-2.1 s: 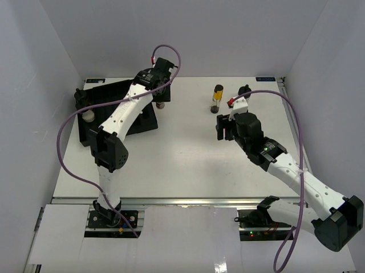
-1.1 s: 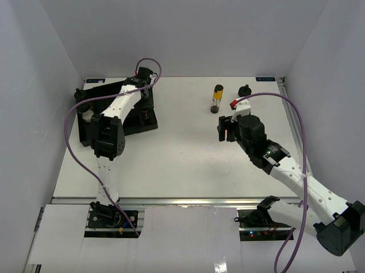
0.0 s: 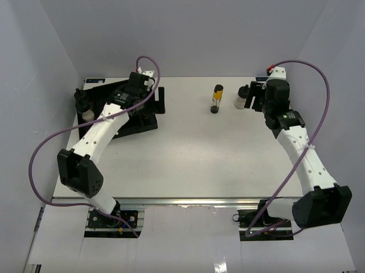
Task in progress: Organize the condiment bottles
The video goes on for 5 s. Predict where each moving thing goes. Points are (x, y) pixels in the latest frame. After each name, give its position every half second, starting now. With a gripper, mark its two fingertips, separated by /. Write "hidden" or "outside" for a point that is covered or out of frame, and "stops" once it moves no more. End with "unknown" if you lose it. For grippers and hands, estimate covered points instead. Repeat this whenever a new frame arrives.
white bottle with black cap: (242, 97) (242, 97) (242, 97) (242, 97) (243, 100) (247, 118) (216, 137) (188, 152) (185, 154) stops
robot's left gripper: (145, 110)/(164, 110) (158, 133)/(176, 134) (163, 133)/(180, 133) (164, 132)/(181, 132) (164, 132)/(180, 131) (161, 128)/(178, 128) (150, 123)/(168, 121) (141, 132)/(160, 129) (140, 134)/(159, 131) (149, 133)/(168, 134) (169, 145)/(187, 150)
robot's right gripper: (247, 99)/(264, 101) (242, 100)/(259, 102) (238, 88)/(255, 89) (236, 87)/(251, 87) (239, 90)/(250, 90) (241, 111)/(254, 111) (203, 138)/(215, 133) (177, 148)/(188, 141) (174, 145)/(188, 136) (197, 111)/(216, 106) (219, 117)/(239, 113)

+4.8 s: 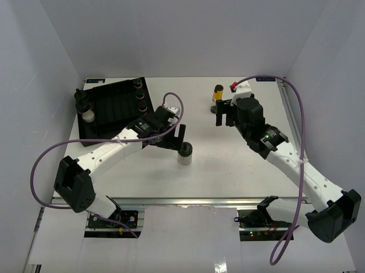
white bottle with black cap: (185, 154) (185, 154) (185, 154) (181, 146) (167, 133) (104, 122) (87, 120) (83, 120) (85, 124) (87, 126) (87, 127)
robot's left gripper: (163, 144)/(181, 147) (173, 142)/(192, 147) (174, 146)/(192, 152) (177, 149)/(191, 153) (162, 125)/(178, 125) (89, 113)/(103, 104) (79, 124)/(91, 113) (74, 123)/(86, 113) (81, 131)/(92, 122) (77, 129)/(92, 117) (82, 108)/(99, 97)
robot's right gripper: (217, 112)/(237, 108) (220, 117)/(240, 113) (221, 117)/(242, 113) (222, 117)/(242, 113) (222, 117)/(242, 113) (219, 119)/(238, 113) (218, 119)/(238, 113) (219, 117)/(238, 111) (219, 118)/(239, 112) (219, 119)/(238, 114) (220, 104)/(240, 101)

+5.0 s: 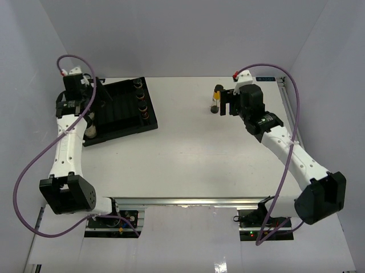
tall yellow-banded bottle: (217, 99) (217, 99) (217, 99) (217, 99) (210, 104) (171, 130) (158, 146) (157, 149) stops
robot's left gripper: (91, 107)/(109, 98) (122, 122)/(140, 118) (128, 131)/(145, 128) (130, 129)/(147, 126) (129, 129)/(146, 126) (120, 124)/(139, 120) (114, 124)/(133, 119) (114, 124)/(133, 119) (114, 119)/(134, 116) (136, 121)/(154, 122) (153, 136)/(171, 140)
robot's right gripper: (221, 104)/(241, 100) (216, 94)/(233, 89) (211, 90)/(227, 84) (212, 90)/(225, 86) (212, 93)/(220, 90) (164, 123)/(171, 116) (149, 144)/(156, 137) (148, 145)/(157, 135) (147, 135)/(159, 122) (193, 104)/(211, 97) (205, 112)/(222, 106)

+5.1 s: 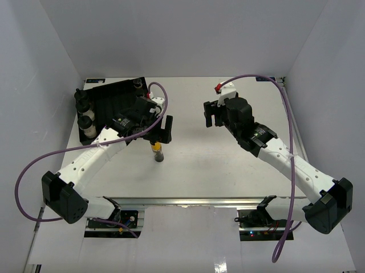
tall yellow-banded bottle: (157, 149) (156, 148) (158, 148) (159, 149) (159, 149) (159, 149) (148, 136) (113, 115) (112, 112) (114, 117) (112, 118)
robot's left gripper: (152, 135)/(170, 139) (149, 134)/(168, 137) (151, 134)/(170, 137) (148, 133)/(168, 136) (148, 139)/(166, 142) (152, 143)/(163, 145) (141, 130)/(153, 130) (105, 111)/(116, 108) (107, 110)/(117, 107) (107, 119)/(117, 115) (105, 121)/(121, 116)

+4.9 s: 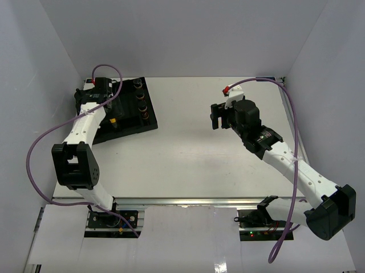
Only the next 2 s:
robot's left gripper: (106, 120)/(120, 116) (101, 115)/(120, 109) (144, 102)/(164, 103) (158, 134)/(175, 138) (151, 135)/(169, 138)
robot's right gripper: (211, 115)/(229, 110) (211, 116)/(228, 111) (208, 114)/(226, 109) (217, 132)/(235, 128) (221, 133)/(239, 130)

